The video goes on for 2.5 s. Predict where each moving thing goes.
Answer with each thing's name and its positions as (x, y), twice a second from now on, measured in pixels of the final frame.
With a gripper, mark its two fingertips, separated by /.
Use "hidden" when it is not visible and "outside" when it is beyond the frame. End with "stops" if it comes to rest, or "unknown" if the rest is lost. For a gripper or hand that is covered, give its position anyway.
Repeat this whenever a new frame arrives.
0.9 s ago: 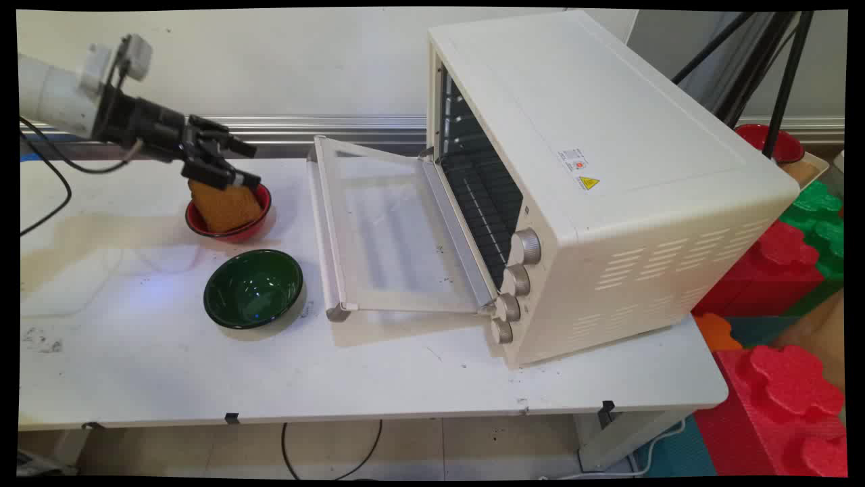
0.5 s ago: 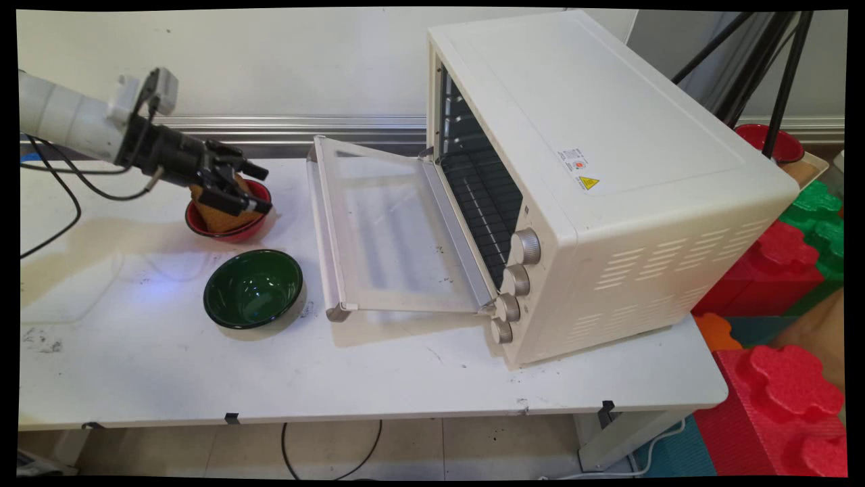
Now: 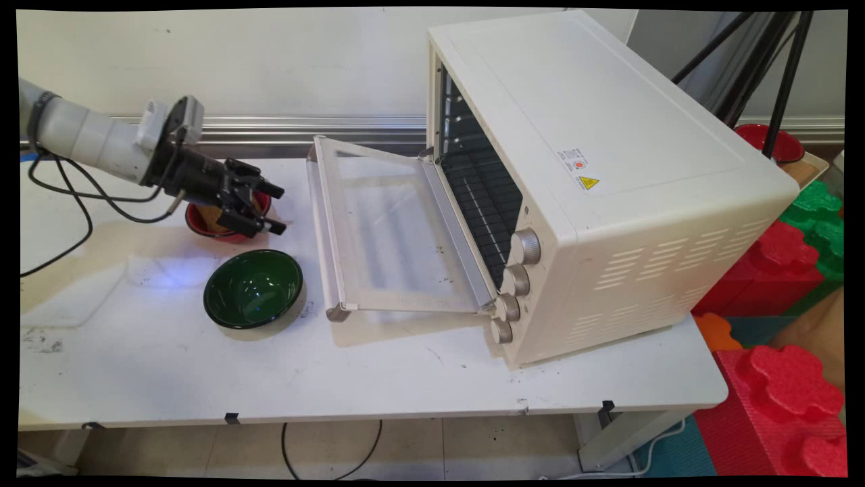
oven door with glass pane: (388, 227) (388, 227) (388, 227) (388, 226) (393, 218) (405, 203)
black robot gripper: (284, 230)/(281, 193) (303, 236)/(301, 210) (312, 232)/(312, 225) (313, 223)/(312, 217) (319, 207)/(318, 200) (333, 175)/(331, 168)

